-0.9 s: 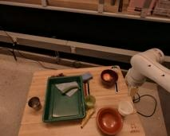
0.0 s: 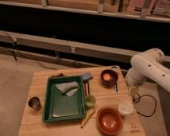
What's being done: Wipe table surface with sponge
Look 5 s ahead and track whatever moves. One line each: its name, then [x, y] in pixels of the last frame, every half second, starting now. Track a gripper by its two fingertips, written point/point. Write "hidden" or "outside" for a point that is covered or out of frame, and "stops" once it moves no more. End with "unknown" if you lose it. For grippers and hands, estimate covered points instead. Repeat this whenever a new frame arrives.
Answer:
robot's right gripper: [130, 97]/[126, 81] [130, 97]/[126, 81] [128, 96]/[124, 80] [120, 92]/[115, 77] [119, 88]/[111, 73] [116, 85]/[107, 71] [117, 81]/[105, 70] [115, 79]/[102, 70] [111, 78]/[98, 70] [111, 77]/[97, 71] [103, 76]/[89, 71]

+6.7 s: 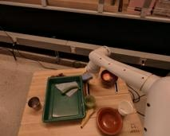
robot's right gripper: [96, 79]/[83, 76] [96, 79]/[81, 75] [88, 75]/[72, 73] [79, 74]/[63, 74] [72, 78]/[55, 78] [75, 80]/[58, 80] [76, 81]/[60, 80] [75, 81]/[59, 80] [74, 83]/[58, 82] [74, 86]/[58, 86] [74, 85]/[58, 86]

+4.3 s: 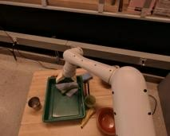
robot's right gripper: [74, 84]/[58, 84] [75, 86]/[59, 86] [74, 85]/[58, 85] [74, 85]/[58, 86] [72, 86]/[59, 86] [68, 87]/[63, 87] [67, 87]/[64, 87] [71, 86]/[59, 87] [72, 85]/[57, 87] stops

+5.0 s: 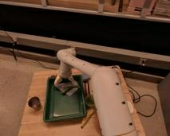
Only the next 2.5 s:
robot's right gripper: [72, 85]/[57, 87] [69, 86]/[61, 87] [66, 87]/[64, 87] [70, 86]/[59, 87] [71, 84]/[56, 87] [71, 84]/[56, 88]

